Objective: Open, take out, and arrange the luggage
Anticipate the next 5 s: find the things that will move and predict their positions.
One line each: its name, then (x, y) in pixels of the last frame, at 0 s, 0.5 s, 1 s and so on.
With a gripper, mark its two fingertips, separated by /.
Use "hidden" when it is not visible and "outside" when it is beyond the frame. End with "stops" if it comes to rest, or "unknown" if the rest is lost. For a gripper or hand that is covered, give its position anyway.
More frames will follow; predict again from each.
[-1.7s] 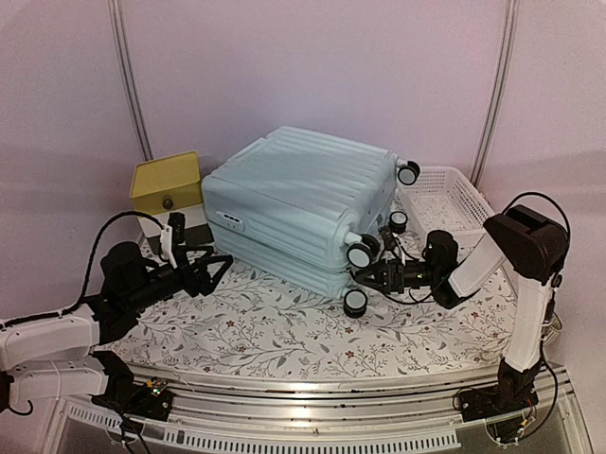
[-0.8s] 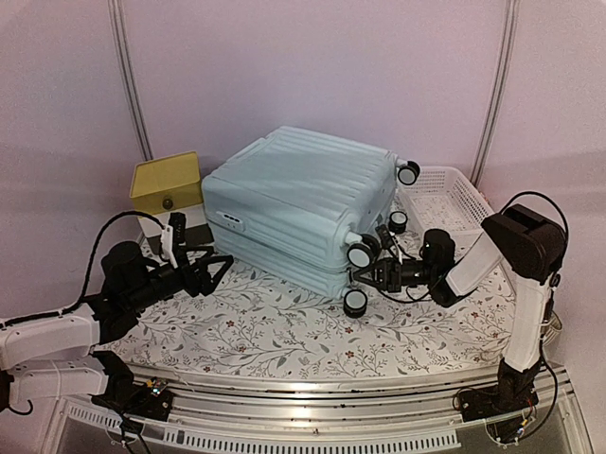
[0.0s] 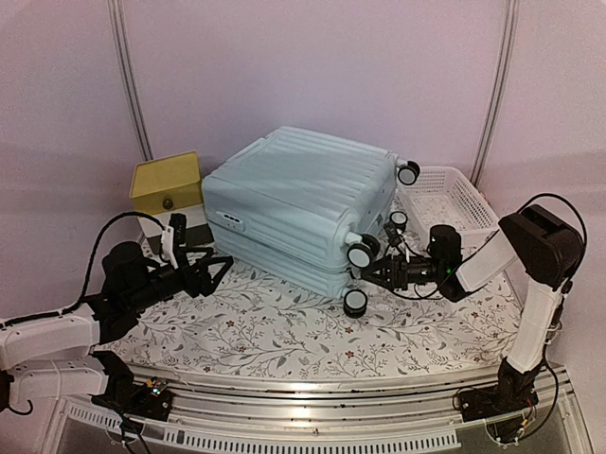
robot's left gripper: (213, 251)/(233, 260) (213, 252)/(233, 261) (213, 252)/(233, 261) (214, 252)/(233, 261) (214, 251)/(234, 260) (215, 252)/(234, 261) (215, 253)/(235, 262) (212, 253)/(232, 261) (210, 256)/(233, 262) (220, 257)/(242, 260) (224, 251)/(246, 250)
robot's right gripper: (362, 276)/(363, 272) (357, 287)/(355, 280) (353, 287)/(351, 281) (352, 283)/(352, 283) (364, 271)/(364, 270) (366, 269)/(366, 268) (373, 258)/(374, 258) (398, 237)/(399, 237) (409, 224)/(421, 222) (381, 219)/(399, 209) (369, 241)/(385, 225)

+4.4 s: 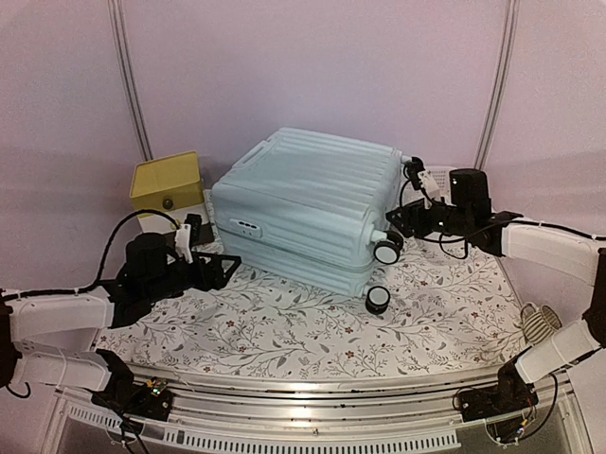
robot's left gripper: (218, 257)/(240, 260) (224, 252)/(246, 251) (225, 252)/(247, 250) (211, 243)/(234, 240) (211, 251)/(233, 249) (222, 262)/(242, 259) (223, 264)/(243, 261) (222, 265)/(242, 260) (219, 255)/(239, 248) (222, 250)/(241, 241) (224, 240)/(243, 231)
robot's right gripper: (387, 217)/(405, 209) (370, 235)/(387, 220) (359, 250)/(374, 231) (320, 295)/(326, 265) (374, 220)/(394, 203) (407, 202)/(435, 193) (416, 200)/(444, 194) (412, 197)/(438, 189) (409, 189)/(433, 176) (406, 194)/(417, 185) (414, 214)/(426, 208)

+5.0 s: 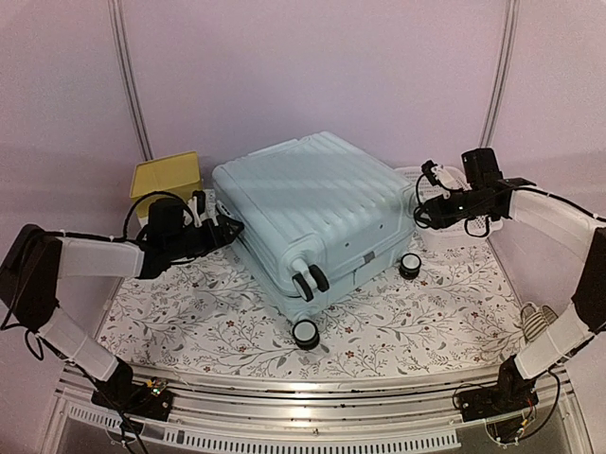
light blue suitcase: (313, 219) (326, 219) stops
robot's left gripper: (224, 237)/(243, 227) (227, 211)/(247, 201) (225, 210)/(248, 202) (223, 221)/(248, 218) (227, 261)/(251, 260) (227, 272)/(253, 272) (222, 272)/(249, 274) stops
robot's right gripper: (415, 217)/(427, 211) (410, 241)/(428, 236) (413, 239)/(439, 233) (388, 235)/(414, 227) (336, 289)/(362, 276) (330, 288)/(364, 278) (333, 291)/(358, 285) (329, 283)/(348, 279) (314, 281)/(335, 275) (327, 279)/(329, 278) (354, 276)/(355, 275)

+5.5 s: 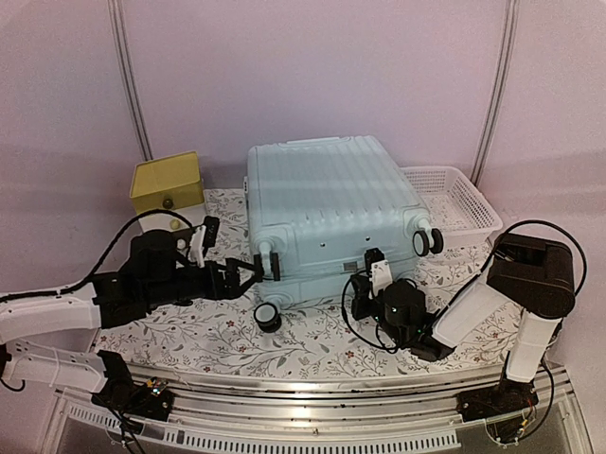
robot's left gripper: (239, 273)/(263, 272) (252, 268)/(283, 263) (257, 263)/(295, 264) (249, 263)/(270, 265) (241, 262)/(260, 263) (241, 262)/(260, 263) (240, 261)/(259, 262) (233, 258)/(253, 259) (232, 258)/(251, 259) (233, 259)/(252, 261) (236, 260)/(255, 263)
robot's right gripper: (355, 276)/(356, 276) (355, 276)/(356, 276) (354, 276)/(355, 276) (383, 275)/(384, 274) (380, 281)/(397, 272) (329, 262)/(351, 243) (358, 111)/(369, 136) (386, 91)/(387, 122) (402, 109)/(405, 133) (371, 180)/(407, 185) (393, 199)/(427, 203)

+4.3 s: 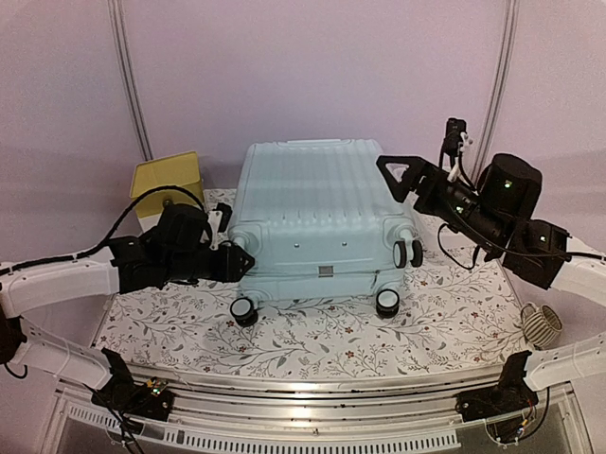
light blue suitcase: (319, 222) (320, 222) (320, 222) (320, 222) (320, 222) (315, 220) (305, 217) (300, 215) (300, 215) (297, 214) (294, 213)
robot's left gripper: (232, 259)/(251, 260) (235, 260)/(254, 262) (237, 259)/(258, 263) (214, 233)/(246, 237) (197, 221)/(223, 214) (230, 210)/(250, 203) (241, 181)/(260, 173) (232, 167)/(257, 164) (230, 189)/(252, 194) (264, 274)/(280, 288) (275, 295)/(284, 304)
robot's right gripper: (378, 160)/(407, 171) (390, 190)/(425, 194) (402, 205)/(435, 211) (406, 206)/(440, 211) (415, 198)/(444, 207) (391, 211)/(410, 219) (361, 232)/(387, 231) (347, 244)/(374, 238) (351, 235)/(381, 230) (326, 257)/(348, 253) (323, 252)/(343, 245)

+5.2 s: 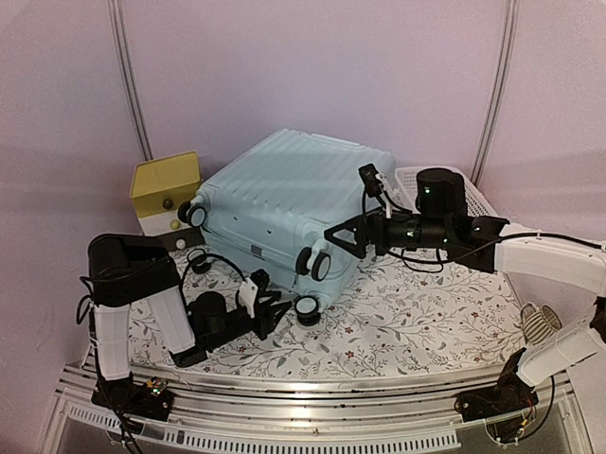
robot's left gripper: (280, 294)/(290, 303) (291, 275)/(299, 282) (301, 280)/(301, 281) (319, 289)/(319, 289) (320, 287)/(320, 287) (324, 292)/(333, 302) (295, 272)/(317, 298) (260, 242)/(293, 268) (240, 242)/(266, 255) (243, 254)/(264, 260) (272, 260)/(288, 267)
robot's right gripper: (324, 237)/(343, 227) (326, 240)/(347, 230) (331, 243)/(354, 238) (324, 244)/(340, 245) (326, 243)/(342, 245) (343, 270)/(360, 264) (335, 280)/(358, 268) (340, 275)/(370, 264) (325, 293)/(353, 279) (321, 298)/(339, 291) (316, 289)/(335, 284)

